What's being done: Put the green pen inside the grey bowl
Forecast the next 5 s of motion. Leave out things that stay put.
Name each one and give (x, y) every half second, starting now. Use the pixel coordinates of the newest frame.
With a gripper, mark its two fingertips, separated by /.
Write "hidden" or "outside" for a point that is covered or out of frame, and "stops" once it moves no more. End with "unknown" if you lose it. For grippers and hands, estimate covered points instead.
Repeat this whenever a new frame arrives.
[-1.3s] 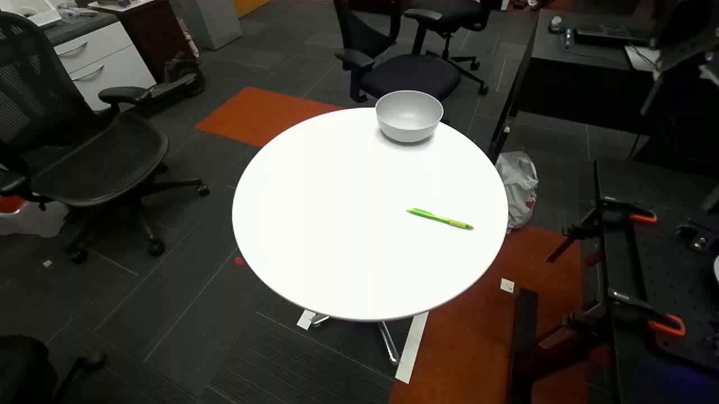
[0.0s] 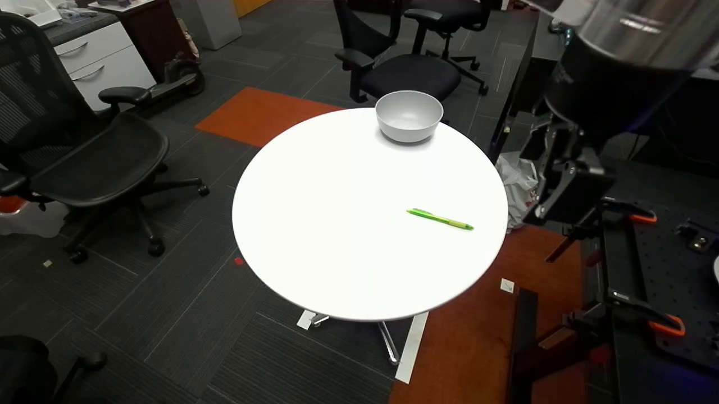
green pen: (440, 219) (440, 219) (440, 219) (440, 219) (440, 219) (439, 220) (435, 219) (420, 174) (417, 117) (416, 99) (415, 94)
gripper: (526, 159)/(532, 218) (489, 164)/(477, 207) (474, 173)/(458, 210) (456, 186)/(437, 219) (443, 205)/(425, 235) (430, 213)/(422, 227) (425, 216)/(421, 223) (407, 172)/(401, 179) (403, 103)/(395, 107) (409, 86)/(400, 89) (414, 87)/(405, 89)

